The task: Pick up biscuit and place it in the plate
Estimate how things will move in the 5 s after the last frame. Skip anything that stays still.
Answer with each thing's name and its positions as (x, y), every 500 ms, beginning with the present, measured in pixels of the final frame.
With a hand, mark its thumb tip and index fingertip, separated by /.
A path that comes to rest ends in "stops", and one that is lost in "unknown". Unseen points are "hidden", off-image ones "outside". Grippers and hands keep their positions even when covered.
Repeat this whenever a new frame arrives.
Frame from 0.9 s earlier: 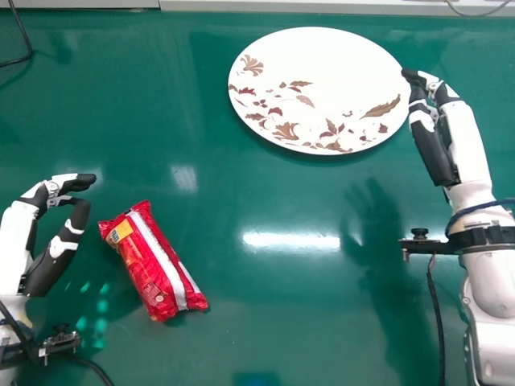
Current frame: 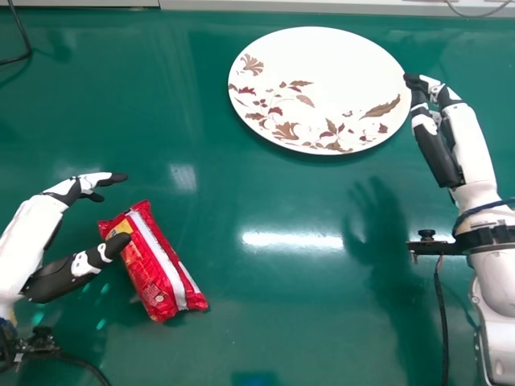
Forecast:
red biscuit packet: (153, 262) (153, 262) (150, 263) (144, 265) (140, 266) (143, 264) (148, 260) (158, 250) (165, 234) (171, 179) (189, 119)
left robot hand: (127, 236)/(126, 177) (146, 276)/(151, 198) (153, 303)/(165, 214) (141, 312)/(163, 222) (133, 317)/(162, 229) (139, 311)/(164, 234) (150, 302)/(169, 236) (179, 284)/(186, 229) (194, 264)/(194, 211) (204, 207)/(192, 154) (225, 145)/(201, 89)
right robot hand: (418, 85)/(406, 77) (418, 85)/(406, 78) (419, 85)/(407, 79) (422, 85)/(409, 79) (423, 84)/(411, 79) (421, 83)/(410, 77) (421, 80)/(409, 75) (427, 75)/(411, 69) (436, 66)/(414, 60) stops

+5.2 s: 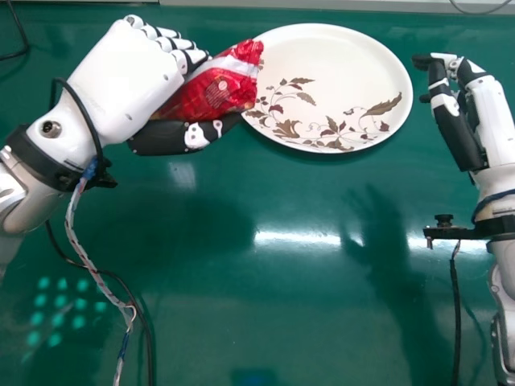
red biscuit packet: (203, 92) (270, 62) (298, 47) (286, 61) (291, 61) (313, 43) (328, 48) (346, 62) stops
left robot hand: (239, 117)/(211, 59) (303, 72)/(271, 23) (336, 43)/(306, 7) (319, 57)/(290, 27) (322, 57)/(294, 28) (347, 42)/(320, 8) (339, 41)/(320, 3) (327, 38)/(318, 2) (304, 16)/(287, 0) (214, 14)/(204, 8) (89, 46)/(100, 29)
right robot hand: (435, 64)/(414, 60) (439, 56)/(416, 54) (446, 59)/(422, 55) (451, 66)/(427, 62) (453, 72)/(429, 68) (451, 80)/(430, 75) (454, 85)/(433, 79) (456, 87)/(435, 81) (458, 86)/(437, 80) (457, 83)/(436, 78) (450, 85)/(431, 79)

